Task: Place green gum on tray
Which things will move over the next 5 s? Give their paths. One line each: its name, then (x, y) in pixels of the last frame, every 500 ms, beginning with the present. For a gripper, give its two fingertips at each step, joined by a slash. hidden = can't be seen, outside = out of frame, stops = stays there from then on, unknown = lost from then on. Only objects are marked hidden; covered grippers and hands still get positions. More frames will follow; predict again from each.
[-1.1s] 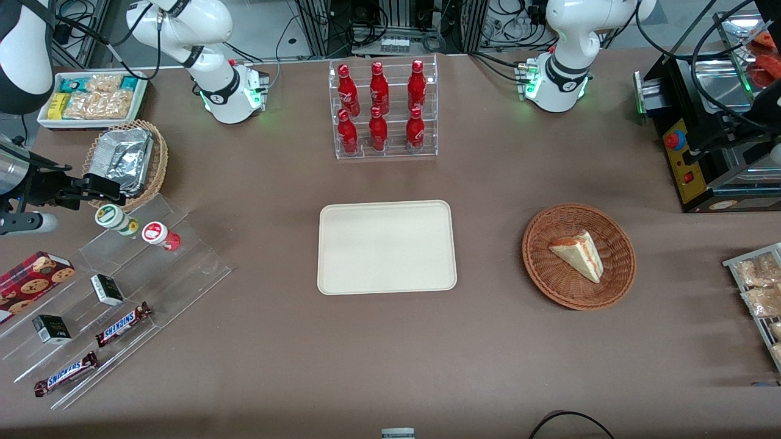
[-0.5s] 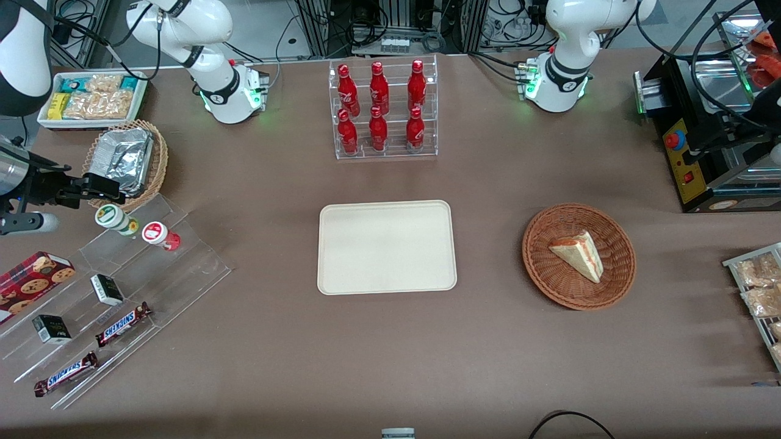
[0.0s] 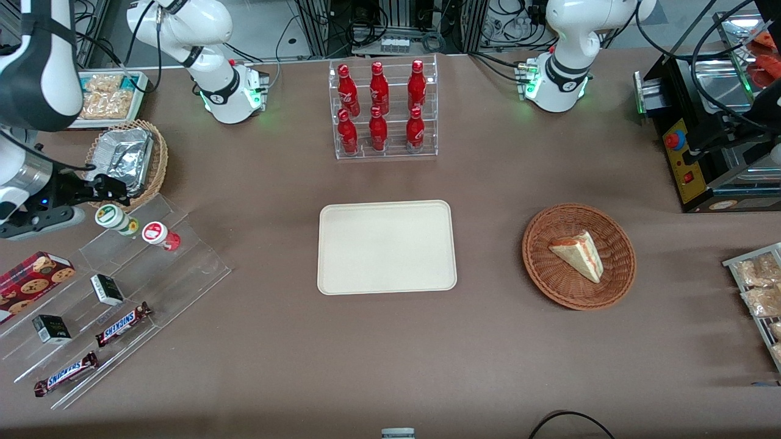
green-lidded gum bottle: (116, 220) (116, 220) (116, 220) (116, 220) (116, 220) (116, 220) (113, 218) (92, 209) (131, 210) (213, 208) (302, 207)
gripper: (86, 215)/(127, 203) (77, 221)/(113, 199) (78, 226)/(112, 203) (89, 227)/(122, 205) (95, 228)/(128, 207) (101, 227)/(127, 209) (103, 226)/(123, 212) (79, 218)/(100, 201) (111, 216)/(134, 200) (200, 205)/(224, 193) (288, 206)/(311, 198)

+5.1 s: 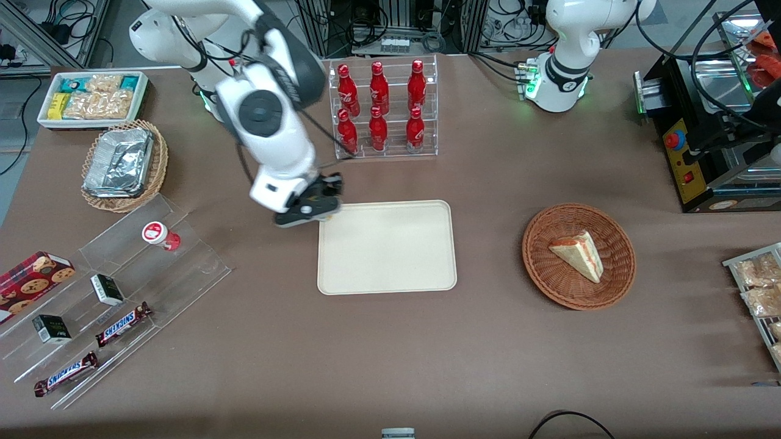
green-lidded gum bottle: (323, 207) (346, 215) (368, 222) (387, 228) stops
gripper: (307, 208)/(330, 201) (356, 219)/(377, 215) (370, 228)/(389, 225) (379, 229)/(398, 225) (372, 233)/(403, 227) (333, 212)/(370, 207) (254, 181)/(295, 176) (158, 183)/(200, 179) (94, 187)/(134, 185) (58, 188)/(100, 187) (68, 194)/(111, 192)

